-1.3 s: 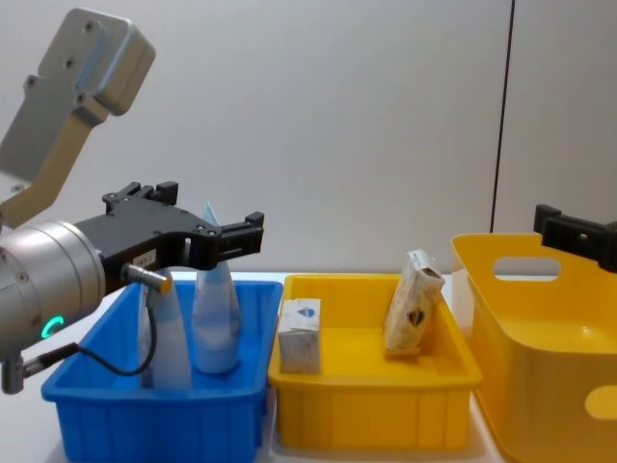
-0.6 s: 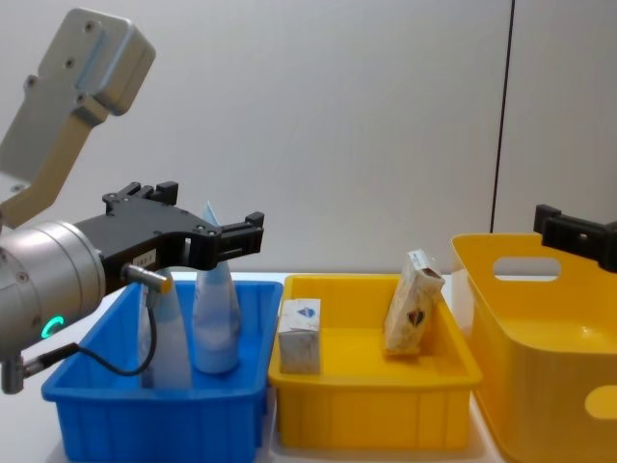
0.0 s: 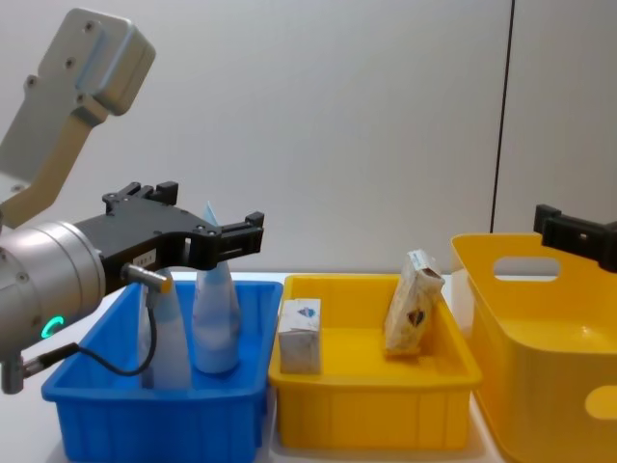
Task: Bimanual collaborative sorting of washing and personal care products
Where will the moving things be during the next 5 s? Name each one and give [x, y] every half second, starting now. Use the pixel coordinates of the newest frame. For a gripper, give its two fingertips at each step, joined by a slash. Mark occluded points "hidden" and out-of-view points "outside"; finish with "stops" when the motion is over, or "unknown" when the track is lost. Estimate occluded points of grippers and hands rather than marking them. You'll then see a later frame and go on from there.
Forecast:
right gripper: [538, 218]/[614, 233] [475, 231]/[544, 240] [413, 243]/[475, 247] [350, 256]/[405, 254] [298, 297]/[345, 289] [281, 331]/[327, 315] [272, 343]/[322, 323] [267, 339]/[320, 320] [264, 335]/[321, 319] [260, 334]/[322, 320] [256, 331]/[321, 318]

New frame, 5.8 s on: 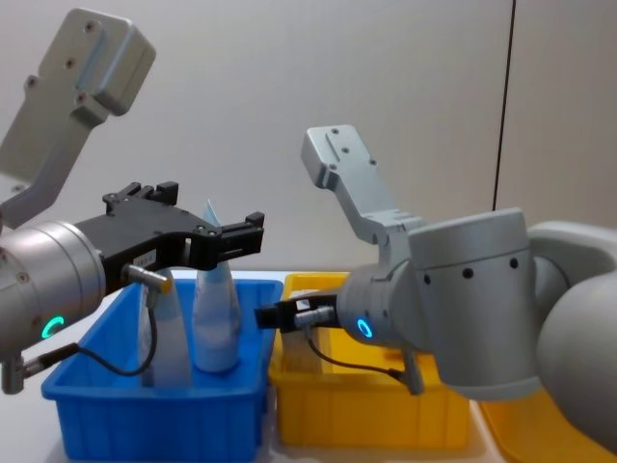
white carton with blue logo: [306, 338] [315, 338] [316, 337] [316, 337] [317, 336] [347, 287] [391, 213] [511, 148] [581, 142] [585, 169] [550, 294]
right gripper: [256, 318]/[312, 308] [273, 312]/[302, 307] [277, 311]/[300, 306] [277, 311]/[300, 306] [277, 310]/[300, 305] [307, 258]/[329, 253] [345, 180]/[367, 175] [463, 113]/[483, 108] [541, 99]/[560, 96] [551, 123]/[570, 122] [540, 141]/[586, 135]

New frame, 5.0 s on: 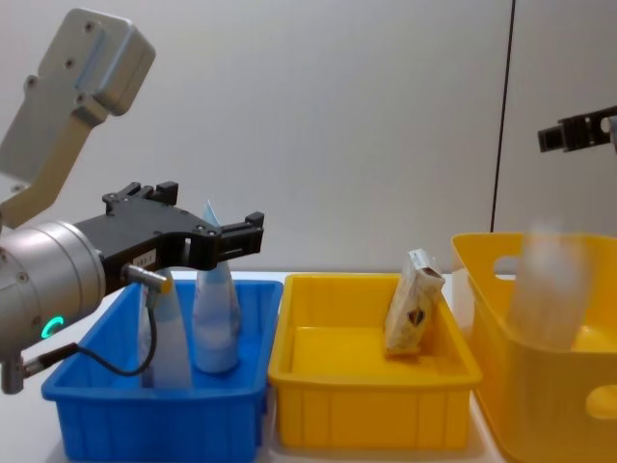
white carton with blue logo: [550, 294] [517, 337] stops
blue and white cleanser tube: [162, 326] [162, 326] [162, 326] [162, 326] [162, 326] [163, 326] [166, 326] [175, 324] [187, 320] [189, 320] [198, 308]
left gripper: [174, 193]/[259, 230] [174, 188]/[260, 224] [143, 199]/[231, 225] [112, 217]/[202, 235] [96, 258]/[187, 273] [112, 280]/[201, 295] [144, 290]/[229, 306] [159, 292]/[229, 305] [190, 299]/[213, 302] [192, 299]/[212, 302] [201, 284]/[220, 287]
right gripper: [540, 141]/[586, 135] [524, 149]/[603, 138] stops

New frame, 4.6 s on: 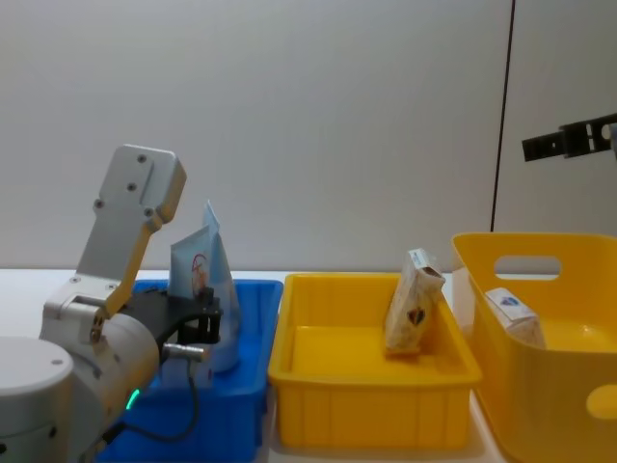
blue and white cleanser tube: [189, 320] [200, 305] [212, 289] [212, 264] [168, 203] [147, 147] [211, 90] [283, 34] [319, 11] [335, 20] [347, 28]
left gripper: [193, 299]/[212, 302] [203, 281]/[222, 284] [213, 262]/[232, 265] [211, 236]/[231, 238] [163, 176]/[185, 177] [142, 118]/[163, 120] [197, 53]/[217, 52] [267, 0]/[286, 0] [303, 0]/[322, 0] [320, 0]/[339, 0] [331, 0]/[350, 0]
right gripper: [524, 150]/[603, 140] [524, 150]/[603, 140] [524, 150]/[603, 140] [524, 150]/[603, 140] [523, 150]/[602, 139] [513, 142]/[590, 132] [474, 116]/[542, 106] [431, 94]/[494, 84] [408, 100]/[473, 87] [381, 84]/[443, 61] [355, 70]/[412, 35]

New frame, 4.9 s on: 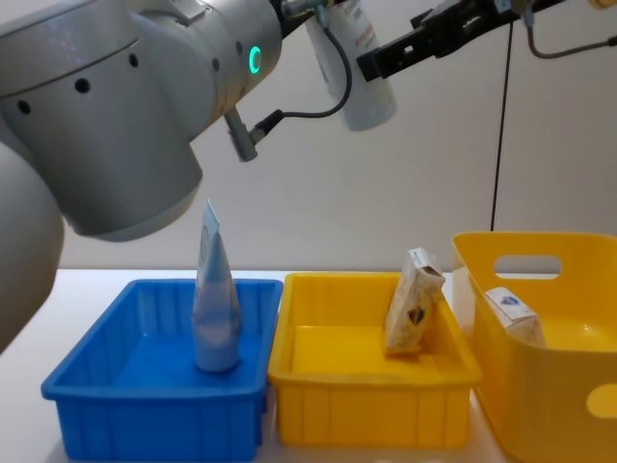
blue and white cleanser tube: [345, 29] [352, 23] [359, 17] [362, 14] [357, 15] [357, 15] [353, 19] [382, 12] [444, 32] [513, 74] [581, 116]
left gripper: [330, 0]/[349, 0] [334, 0]/[353, 0] [338, 0]/[358, 0] [338, 0]/[358, 0] [336, 0]/[356, 0] [333, 0]/[360, 0] [307, 0]/[384, 0] outside outside outside outside
right gripper: [360, 68]/[416, 34] [338, 75]/[395, 42] [317, 81]/[374, 50] [316, 80]/[372, 51] [322, 73]/[360, 53] [322, 72]/[360, 53] [326, 73]/[358, 56] [357, 62]/[388, 48] [422, 78]/[451, 69] [494, 116]/[524, 110] [567, 153]/[597, 152]

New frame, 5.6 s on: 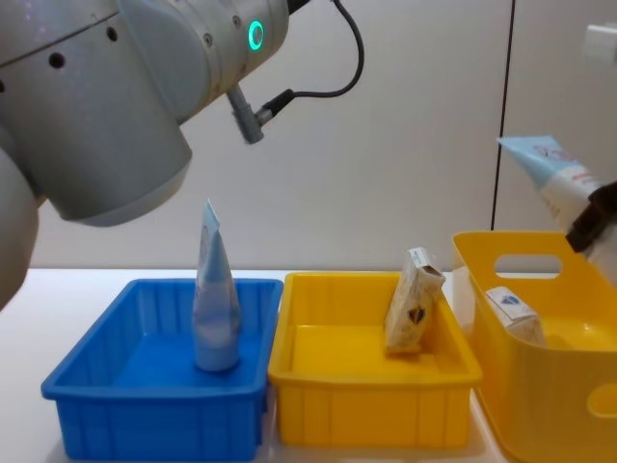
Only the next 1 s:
blue and white cleanser tube: [576, 206] [567, 217] [561, 317]
right gripper: [571, 243]/[601, 242] [560, 254]/[592, 249] [544, 257]/[591, 251]

